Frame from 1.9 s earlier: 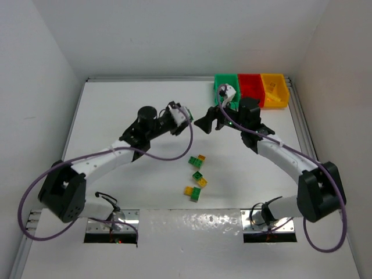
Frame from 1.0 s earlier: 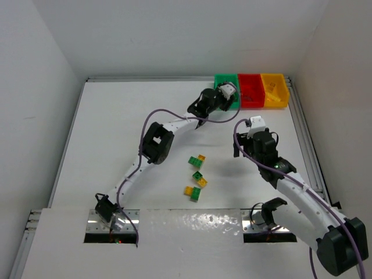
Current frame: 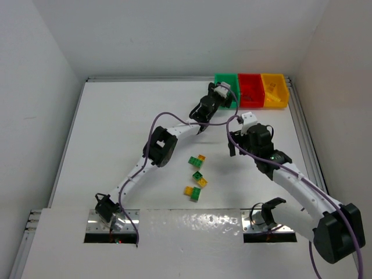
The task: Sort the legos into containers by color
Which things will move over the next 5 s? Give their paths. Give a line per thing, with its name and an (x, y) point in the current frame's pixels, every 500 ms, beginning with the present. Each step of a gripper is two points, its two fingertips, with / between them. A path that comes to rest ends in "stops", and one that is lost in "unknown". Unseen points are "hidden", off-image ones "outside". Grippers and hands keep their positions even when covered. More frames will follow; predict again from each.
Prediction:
green lego brick: (192, 160) (192, 160) (192, 160) (192, 160) (192, 160) hidden hidden (183, 124) (179, 124) (176, 125) (176, 125)
yellow lego brick: (201, 158) (201, 158) (201, 158) hidden hidden hidden hidden (186, 131) (181, 131) (178, 133) (178, 133)
robot's left gripper: (221, 86)/(233, 93) (221, 79)/(236, 88) (174, 57)/(192, 70) (144, 109)/(162, 121) (140, 111)/(159, 121) (139, 112)/(159, 122) (141, 112)/(159, 123) (151, 120)/(165, 137) (170, 129)/(177, 148) (174, 124)/(181, 143) (179, 127)/(183, 142)
robot's right gripper: (229, 144)/(247, 139) (225, 144)/(242, 137) (203, 153)/(212, 144) (191, 165)/(197, 155) (193, 164)/(199, 156) (193, 167)/(198, 159) (196, 164)/(199, 160) (185, 129)/(189, 126) (180, 128)/(184, 127) stops

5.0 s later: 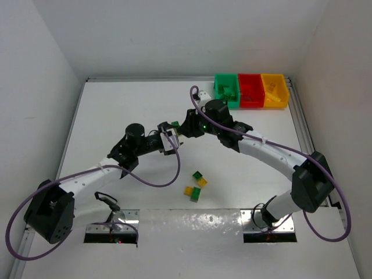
green lego brick: hidden hidden hidden hidden (199, 116) hidden hidden hidden hidden (227, 91) (227, 91)
green lego brick: (176, 125) (175, 126) (174, 125) (175, 124) (171, 125) hidden hidden hidden hidden (182, 136) (182, 137)
yellow lego brick: (178, 133) hidden hidden hidden (177, 129) hidden hidden (176, 132) (181, 138) (185, 143) (186, 145)
robot's left gripper: (179, 127)/(183, 142) (180, 127)/(183, 137) (178, 127)/(182, 136) (179, 127)/(182, 135) (174, 128)/(178, 135) (171, 127)/(175, 134) (167, 126)/(172, 133) (169, 129)/(174, 135) (180, 137)/(182, 144) (185, 140)/(186, 148) (185, 142)/(186, 150)
robot's right gripper: (179, 129)/(183, 128) (178, 130)/(183, 128) (178, 129)/(182, 128) (179, 129)/(183, 128) (199, 114)/(204, 113) (213, 88)/(219, 88) (221, 87)/(226, 87) (215, 87)/(231, 85) (201, 131)/(207, 115) (191, 155)/(192, 137) (189, 150)/(190, 142)

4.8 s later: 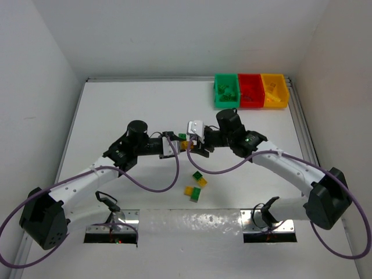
green lego brick: (182, 137) (182, 137) (182, 137) (182, 138) (185, 134) (179, 128) (176, 127) (177, 127) (177, 128) (176, 131) (170, 134)
yellow lego brick: (186, 145) (186, 145) (186, 145) (185, 145) (185, 137) (182, 125) (180, 123) (180, 124) (181, 124) (184, 125) (200, 109)
robot's left gripper: (185, 142)/(186, 150) (185, 142)/(186, 150) (185, 141)/(186, 149) (184, 136)/(186, 154) (174, 126)/(180, 150) (171, 123)/(178, 140) (172, 122)/(177, 133) (176, 122)/(180, 131) (178, 124)/(181, 132) (175, 128)/(178, 135) (168, 134)/(170, 140)
robot's right gripper: (190, 150)/(191, 137) (189, 150)/(189, 143) (185, 153)/(186, 140) (186, 150)/(186, 143) (188, 143)/(190, 138) (179, 131)/(183, 128) (178, 131)/(181, 128) (178, 131)/(181, 129) (179, 132)/(182, 129) (181, 135)/(184, 133) (197, 122)/(201, 120)

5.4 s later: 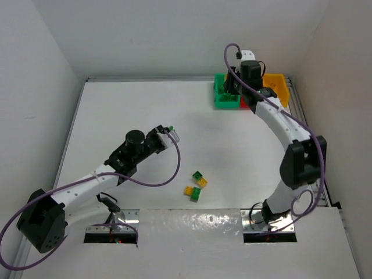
green lego brick: (171, 130) hidden hidden hidden hidden (202, 90) hidden hidden hidden (220, 90) (220, 90)
yellow lego brick: (226, 77) hidden hidden hidden hidden hidden (269, 87) stops
robot's left gripper: (168, 128)/(172, 135) (164, 130)/(169, 135) (165, 125)/(169, 130) (165, 122)/(170, 127) (168, 122)/(172, 128) (194, 91)/(199, 96) (215, 79)/(220, 82) (222, 81)/(227, 84) (217, 79)/(230, 88) (181, 62)/(197, 72) (140, 108)/(159, 117)
robot's right gripper: (226, 85)/(233, 85) (253, 75)/(259, 76) (276, 84)/(281, 84) (273, 85)/(285, 85) (268, 89)/(284, 89) (257, 100)/(273, 103) (258, 109)/(275, 113) (257, 115)/(275, 119) (253, 115)/(271, 117) (206, 151)/(218, 139) (194, 176)/(202, 166)

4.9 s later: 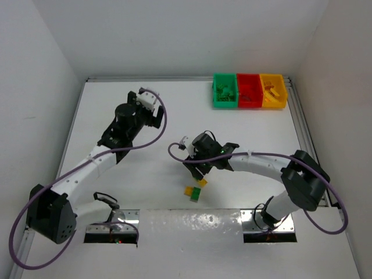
green lego brick: (198, 176) hidden hidden hidden (189, 145) (188, 147) (188, 147) hidden hidden hidden hidden
yellow lego brick: (202, 181) (202, 181) (202, 181) (203, 153) (194, 150) (190, 153) (189, 153) (182, 152) (177, 143) (176, 137) (177, 136)
robot's left gripper: (143, 100)/(162, 110) (139, 112)/(158, 120) (139, 112)/(158, 121) (154, 121)/(167, 134) (178, 138)/(182, 158) (187, 140)/(187, 156) (188, 145)/(188, 154) (177, 150)/(179, 157) (173, 140)/(177, 146) (170, 134)/(174, 139) (172, 132)/(176, 138)
robot's right gripper: (194, 175)/(201, 164) (191, 178)/(198, 170) (195, 174)/(197, 172) (198, 148)/(202, 145) (190, 141)/(193, 136) (185, 149)/(186, 143) (184, 148)/(186, 142) (194, 136)/(196, 131) (213, 68)/(218, 67) (223, 79)/(234, 79) (214, 96)/(229, 89)

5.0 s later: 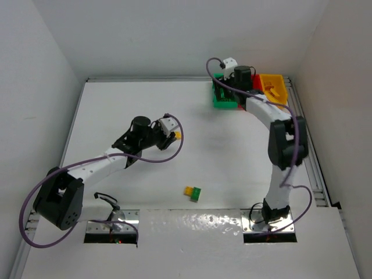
yellow lego brick: (176, 135) (186, 144) (188, 147) (189, 142) hidden hidden hidden hidden hidden (273, 91) (273, 91)
robot's left gripper: (171, 132)/(176, 138) (184, 139)/(185, 147) (189, 145)/(188, 153) (188, 137)/(188, 158) (166, 118)/(182, 134) (156, 124)/(173, 136) (153, 125)/(171, 136) (153, 125)/(171, 136) (157, 124)/(173, 137) (144, 120)/(164, 129) (139, 126)/(161, 135)
robot's right gripper: (215, 92)/(230, 86) (196, 156)/(200, 139) (191, 158)/(194, 141) (191, 153)/(192, 147) (228, 107)/(233, 105) (266, 79)/(271, 80) (274, 83)/(281, 85) (267, 86)/(282, 90) (257, 83)/(273, 88) (207, 120)/(225, 118) (187, 177)/(205, 171)

